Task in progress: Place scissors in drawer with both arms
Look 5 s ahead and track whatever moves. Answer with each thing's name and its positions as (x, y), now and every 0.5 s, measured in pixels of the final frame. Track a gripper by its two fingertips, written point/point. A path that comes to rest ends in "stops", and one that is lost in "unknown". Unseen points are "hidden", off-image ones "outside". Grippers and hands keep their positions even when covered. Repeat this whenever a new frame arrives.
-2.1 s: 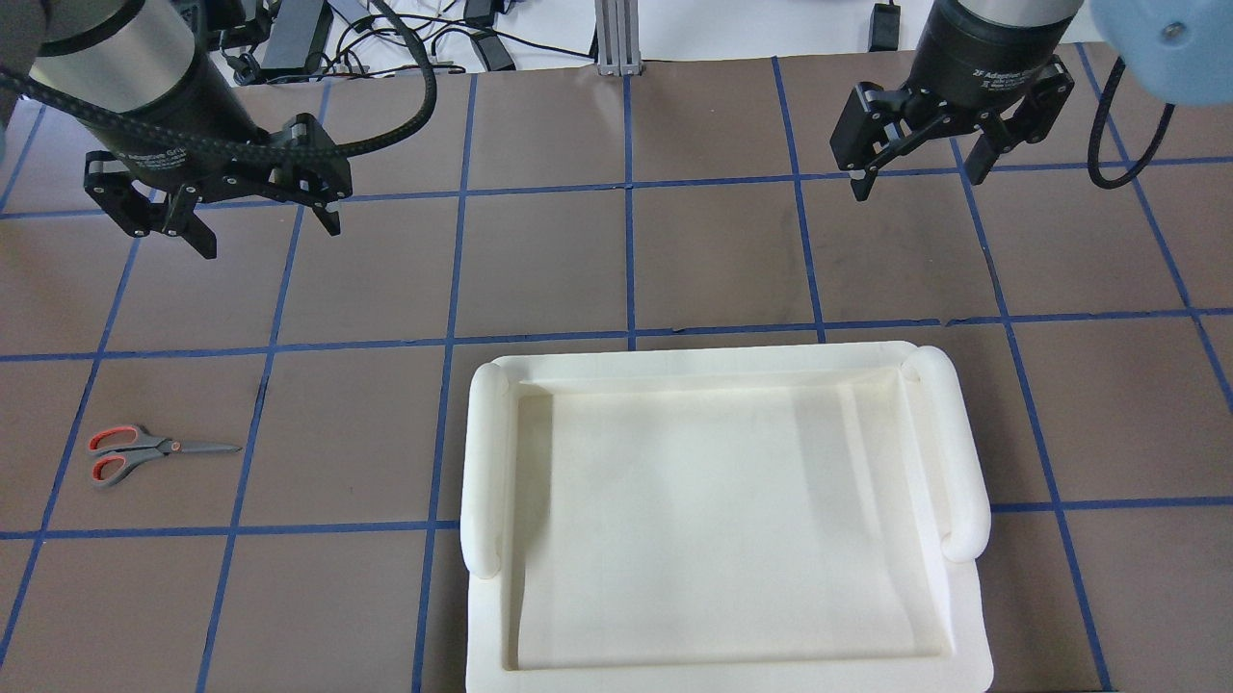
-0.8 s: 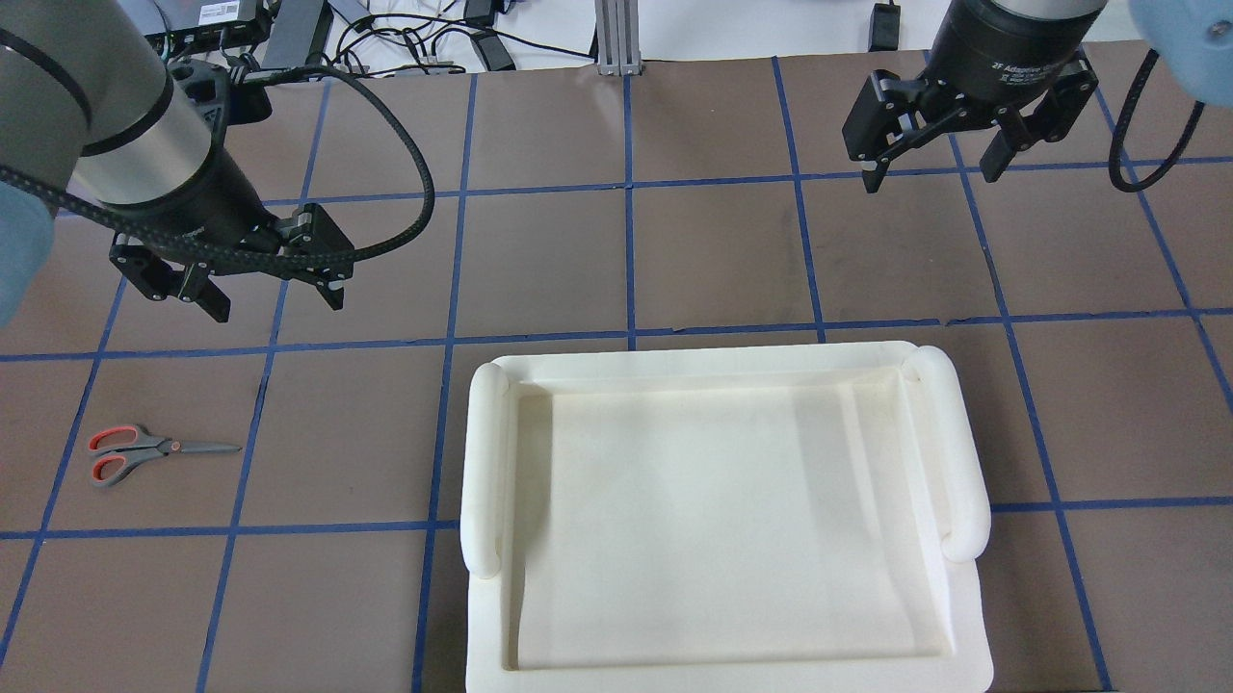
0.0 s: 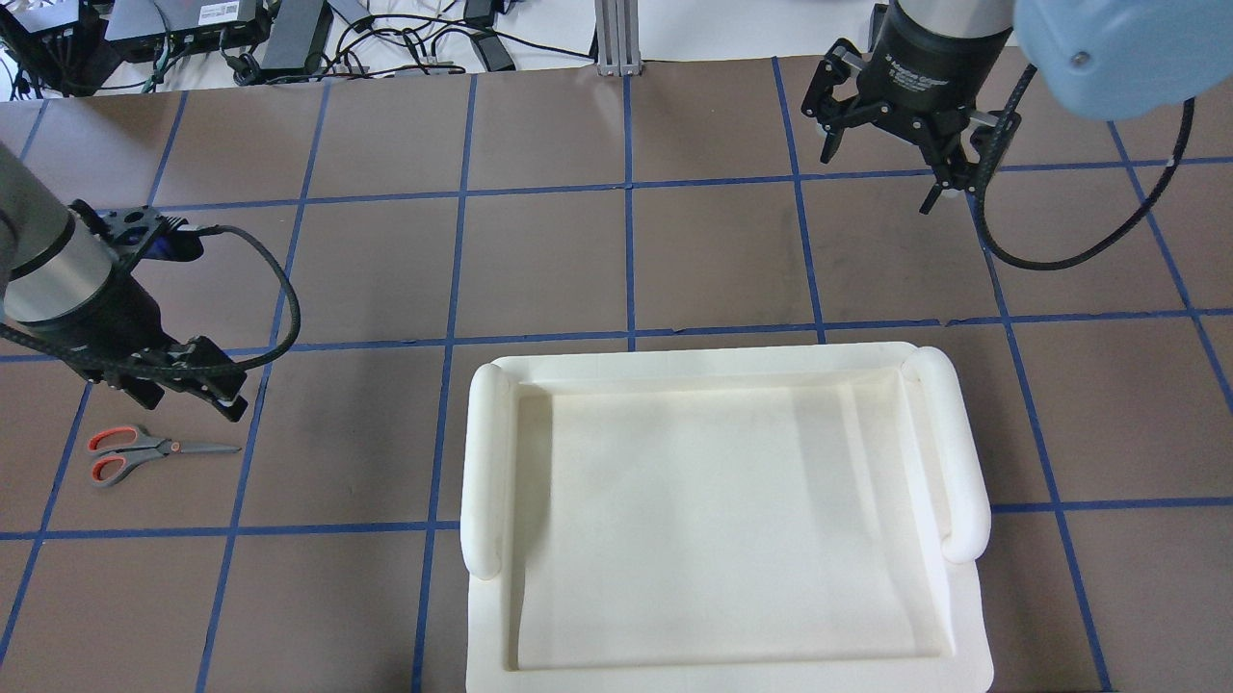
robot's left gripper: (156, 408)/(227, 423) (86, 433)/(121, 475) (88, 431)/(101, 486) (122, 414)/(120, 475) (156, 418)/(149, 482) (172, 416)/(158, 480) (178, 420)/(163, 483) (176, 419)/(158, 482) (175, 417)/(157, 479) (176, 421)/(160, 475) (175, 438)/(168, 462)
robot's right gripper: (828, 158)/(918, 205) (749, 193)/(810, 253) (709, 231)/(749, 292) (682, 258)/(707, 318) (667, 276)/(685, 334) (661, 300)/(678, 355) (668, 321)/(685, 374) (671, 331)/(687, 383) (666, 340)/(682, 392) stops

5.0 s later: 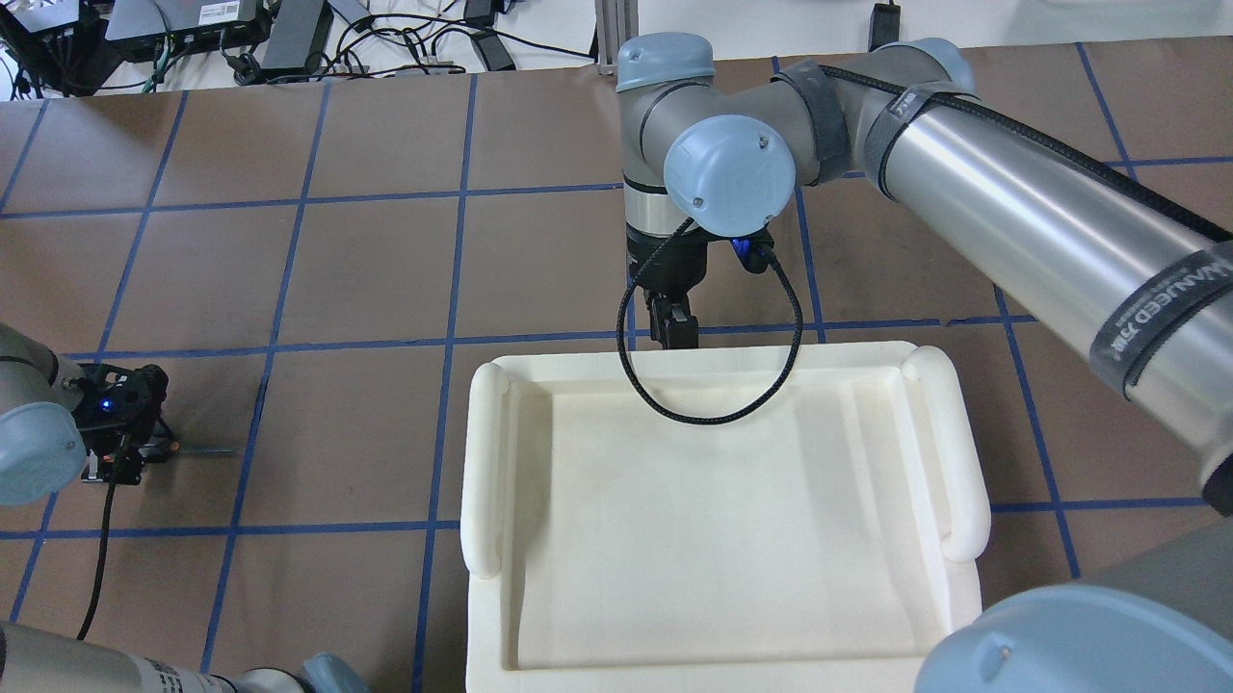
orange-handled scissors: (150, 452) (136, 422) (104, 359) (89, 312) (157, 217) (253, 206) (308, 211) stops
wooden drawer with white handle: hidden hidden hidden hidden (688, 439) (689, 427) (686, 407) (689, 387) (690, 372) (687, 356) (687, 344)
robot's left gripper: (175, 438)/(168, 462) (168, 427)/(161, 452) (139, 362)/(131, 388) (116, 261)/(105, 288) (174, 198)/(168, 228) (312, 201)/(310, 231) (341, 204)/(340, 235) stops
robot's right gripper: (664, 340)/(678, 390) (666, 339)/(682, 389) (665, 338)/(680, 387) (663, 323)/(680, 374) (661, 304)/(679, 356) (663, 282)/(684, 334) (661, 265)/(684, 316) (663, 251)/(688, 300) (665, 236)/(690, 284) (660, 224)/(686, 272) (656, 206)/(683, 254)

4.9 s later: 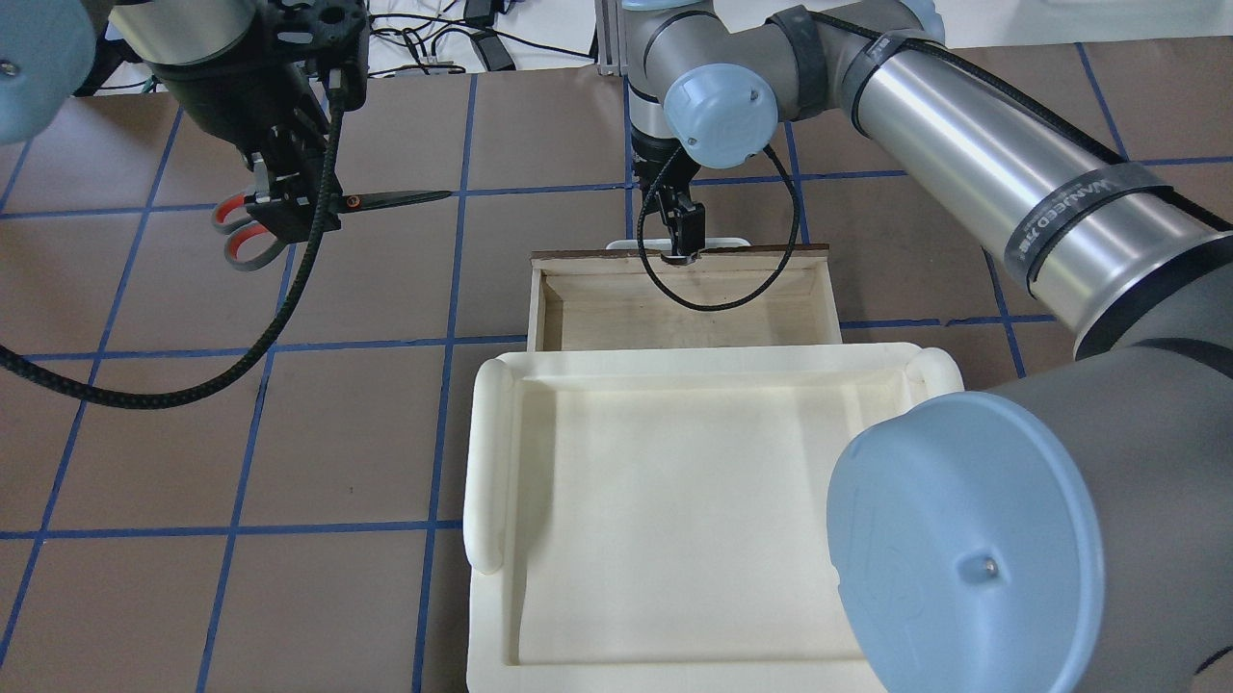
orange-handled scissors: (310, 214) (312, 217) (315, 225) (318, 229) (318, 229) (365, 232) (444, 248) (565, 285) (614, 308) (641, 324) (662, 340)
robot's left gripper: (339, 205)/(337, 236) (340, 206)/(338, 236) (344, 216)/(342, 246) (346, 221)/(344, 251) (348, 221)/(346, 251) (403, 223)/(400, 253) (480, 242)/(479, 272) (588, 277)/(591, 305) (648, 305)/(650, 331) (667, 321)/(669, 345) (682, 337)/(684, 361)
robot's right gripper: (656, 211)/(682, 258) (659, 202)/(686, 250) (663, 211)/(690, 258) (668, 211)/(695, 258) (670, 215)/(693, 257) (672, 197)/(698, 244) (722, 157)/(764, 205) (789, 122)/(868, 159) (809, 139)/(908, 149) (816, 129)/(921, 130) (800, 131)/(905, 135)

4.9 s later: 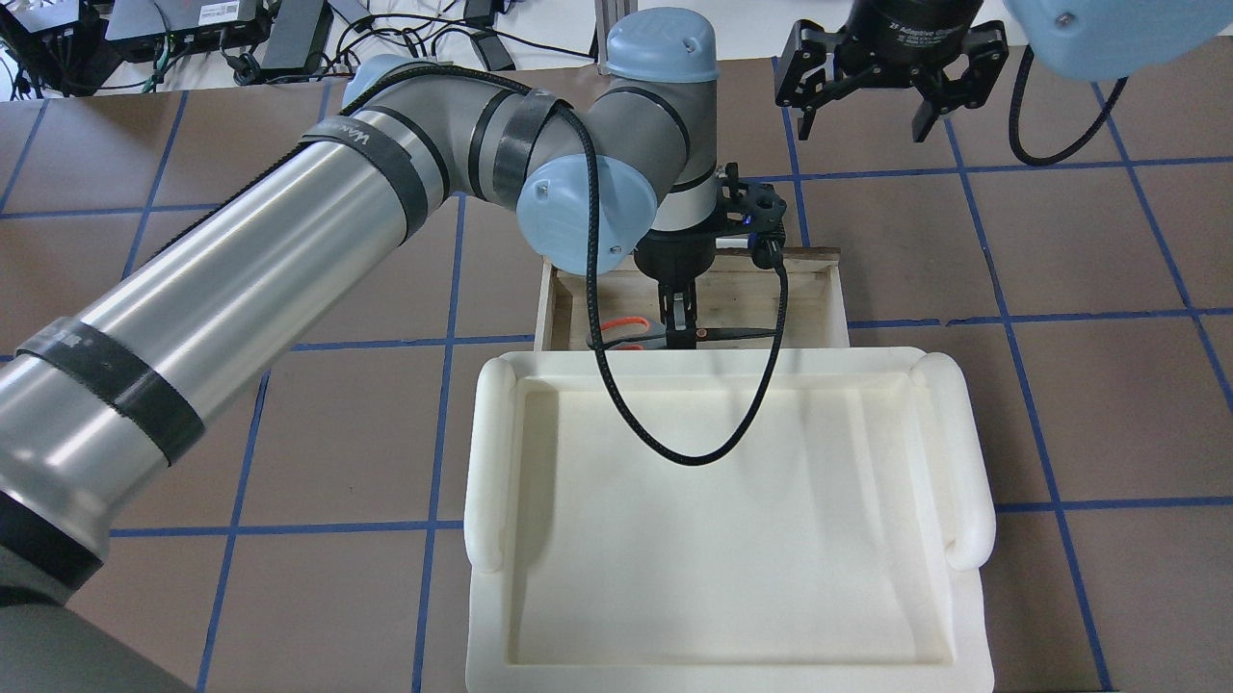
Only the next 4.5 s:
orange-handled scissors: (661, 337) (666, 349) (670, 360) stops
robot's left gripper: (680, 334)/(683, 358) (684, 346)/(686, 372) (683, 318)/(691, 383) (655, 287)/(670, 358) (559, 227)/(596, 297) (438, 183)/(523, 227) (349, 229)/(454, 229) (261, 242)/(370, 225) (242, 224)/(351, 201) (243, 229)/(352, 205)
robot's right gripper: (811, 129)/(917, 131) (784, 133)/(887, 141) (810, 140)/(915, 143) (822, 151)/(930, 154) (825, 152)/(933, 155) (813, 158)/(921, 158) stops

